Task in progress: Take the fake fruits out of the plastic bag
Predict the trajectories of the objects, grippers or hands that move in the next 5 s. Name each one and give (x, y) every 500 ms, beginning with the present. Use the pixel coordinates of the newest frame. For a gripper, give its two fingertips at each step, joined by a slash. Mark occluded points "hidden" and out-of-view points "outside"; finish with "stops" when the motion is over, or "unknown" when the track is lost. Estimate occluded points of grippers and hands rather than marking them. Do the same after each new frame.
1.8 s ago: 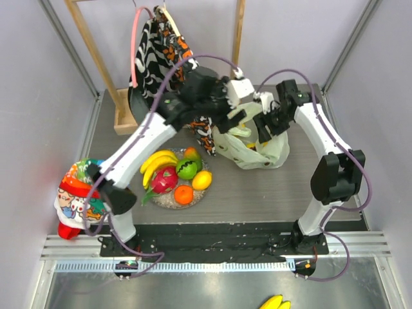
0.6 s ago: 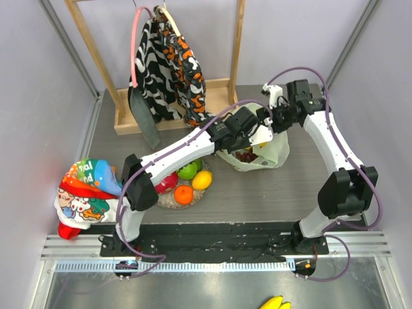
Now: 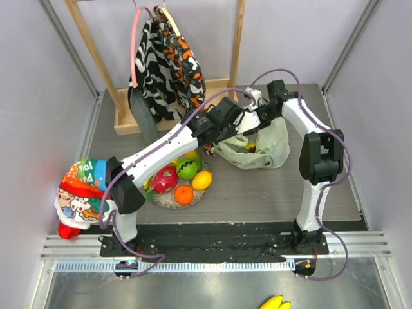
single yellow banana: (250, 146) (248, 147) (248, 146) (248, 145) (249, 145) (254, 141) (260, 136) (263, 135) (262, 140) hidden (260, 142)
robot's left gripper: (219, 131)/(219, 131) (220, 132)/(220, 132) (218, 134)/(218, 135) (218, 135)/(218, 135) (218, 135)/(218, 135) (231, 126)/(237, 142) (241, 144)/(245, 163) (223, 158)/(223, 158) (224, 150)/(224, 150) (229, 137)/(233, 153) (225, 148)/(225, 163)
robot's right gripper: (244, 135)/(251, 131) (241, 128)/(253, 122) (229, 125)/(240, 121) (222, 127)/(232, 123) (230, 133)/(234, 132) (256, 136)/(257, 136) (262, 161)/(265, 160) (269, 167)/(272, 165) (257, 136)/(262, 133) (262, 157)/(273, 152) (262, 168)/(274, 164)

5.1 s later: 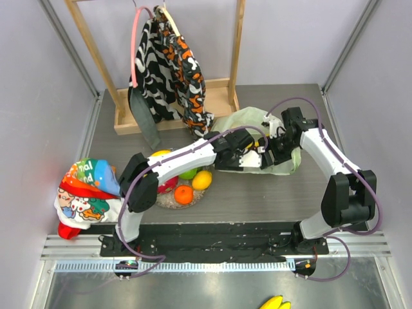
pale green plastic bag: (257, 142) (255, 141) (254, 144) (254, 149) (253, 146) (249, 145) (246, 145) (245, 145) (246, 144) (259, 149) (274, 159)
yellow bell pepper: hidden hidden hidden (236, 142) hidden hidden (227, 143) (227, 143) (228, 142) (229, 142) hidden
single yellow banana: (260, 142) (263, 142) (261, 145) (256, 151) (258, 150) (254, 149) (252, 148) (253, 148) (254, 148) (261, 152) (270, 161)
bunch of dark red grapes: (255, 148) hidden hidden (254, 160) (256, 160) (250, 159) (249, 159) (252, 158) (254, 157) (264, 159) (275, 168)
robot's left gripper: (222, 152)/(221, 164) (218, 141)/(218, 141) (219, 131)/(219, 131) (213, 143)/(213, 143) (213, 143)/(213, 143) (217, 142)/(217, 142) (220, 141)/(220, 141) (221, 140)/(222, 141) (223, 140)/(223, 140) (227, 142)/(227, 142) (227, 155)/(227, 156)
robot's right gripper: (262, 168)/(274, 164) (258, 157)/(270, 153) (245, 149)/(250, 146) (262, 181)/(267, 177) (251, 149)/(258, 143) (231, 136)/(244, 128) (228, 136)/(240, 130) (225, 140)/(236, 134) (231, 143)/(239, 139) (276, 149)/(287, 146) (305, 177)/(317, 170)

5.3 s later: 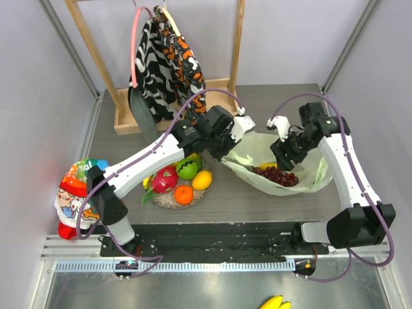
pale green plastic bag: (276, 163) (273, 161) (269, 159) (267, 158) (265, 158) (265, 158) (266, 157) (265, 160) (261, 162) (259, 161) (255, 159)
yellow bell pepper: hidden hidden hidden (259, 146) hidden hidden (245, 147) (245, 149) (245, 149) (245, 149) hidden
robot's left gripper: (227, 153)/(227, 153) (228, 135)/(228, 136) (224, 144)/(225, 144) (223, 147)/(224, 147) (225, 144)/(225, 145) (227, 143)/(227, 143) (226, 145)/(226, 146) (209, 163)/(209, 163) (209, 157)/(209, 157) (208, 153)/(209, 153) (198, 136)/(199, 136)
robot's right gripper: (279, 169)/(288, 159) (272, 162)/(279, 154) (260, 156)/(271, 144) (253, 150)/(261, 137) (256, 152)/(258, 144) (273, 142)/(273, 142) (273, 152)/(277, 141) (272, 184)/(278, 171) (260, 156)/(265, 145) (256, 144)/(256, 141) (253, 154)/(253, 152)

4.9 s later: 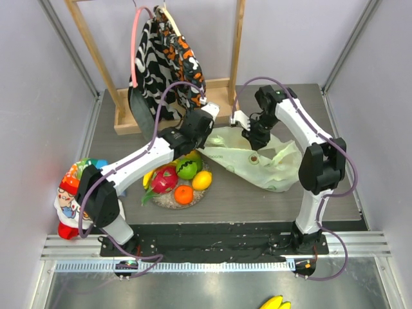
pale green plastic bag: (256, 158) (255, 159) (252, 159) (254, 158) (255, 158) (254, 158) (255, 155) (255, 154) (252, 154) (250, 156) (248, 154)
robot's left gripper: (199, 137)/(200, 137) (199, 134)/(209, 140) (221, 122)/(227, 136) (225, 139)/(223, 153) (222, 150)/(219, 161) (221, 144)/(221, 144) (213, 117)/(213, 117) (214, 113)/(215, 113) (217, 118)/(217, 118) (223, 123)/(224, 124) (224, 126)/(224, 126)
robot's right gripper: (253, 151)/(253, 148) (257, 159)/(257, 156) (256, 158)/(258, 155) (260, 168)/(262, 163) (264, 181)/(266, 176) (264, 161)/(267, 156) (249, 148)/(250, 144) (249, 151)/(249, 148) (250, 155)/(245, 140) (248, 152)/(243, 138) (246, 149)/(240, 135)

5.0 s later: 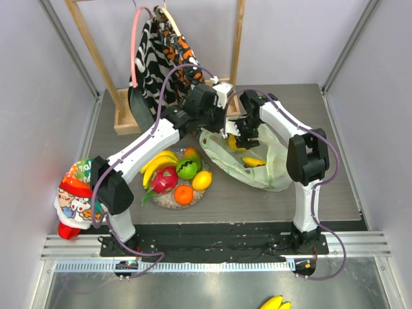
yellow bell pepper: (237, 143) (238, 141) (239, 140) (251, 141) (237, 129) (207, 134) (178, 147) (178, 148) (179, 151) stops
robot's left gripper: (224, 126)/(224, 126) (224, 127)/(224, 127) (223, 128)/(223, 128) (229, 124)/(229, 125) (217, 103)/(235, 116) (167, 83)/(189, 94) (124, 94)/(148, 99) (125, 101)/(148, 105) (131, 102)/(152, 105) (133, 101)/(156, 105) (186, 100)/(203, 119)
robot's right gripper: (246, 149)/(240, 135) (245, 146)/(241, 132) (244, 141)/(242, 133) (256, 143)/(255, 133) (255, 143)/(257, 133) (196, 136)/(196, 125) (182, 148)/(182, 140) (180, 148)/(180, 140) (183, 155)/(183, 147) (185, 149)/(186, 131) (247, 134)/(254, 122)

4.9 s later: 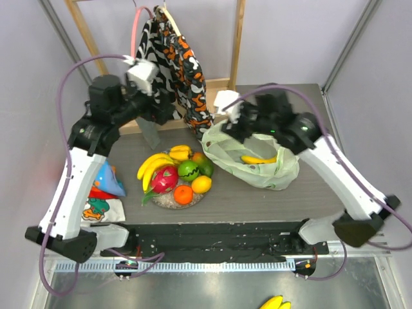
single yellow banana: (259, 160) (258, 161) (257, 163) (257, 162) (259, 162) (261, 162) (262, 159) (264, 154) (265, 153) (265, 150) (259, 133)
bunch of dark red grapes: hidden hidden (257, 174) (256, 171) (256, 169) (256, 168) (257, 167) (258, 165) (257, 164) stops
robot's left gripper: (155, 95)/(176, 106) (226, 127)/(236, 147) (225, 150)/(225, 151) (224, 148)/(225, 148) (211, 145)/(212, 145) (212, 143)/(213, 144) (214, 144)/(215, 144) (216, 139)/(217, 139) (217, 137)/(217, 137) stops
robot's right gripper: (225, 131)/(231, 114) (264, 172)/(270, 162) (282, 198)/(286, 186) (268, 154)/(272, 141) (252, 164)/(255, 154) (250, 174)/(252, 160) (248, 162)/(249, 157) (251, 145)/(252, 142) (250, 160)/(254, 155) (259, 154)/(267, 146) (259, 148)/(264, 142)

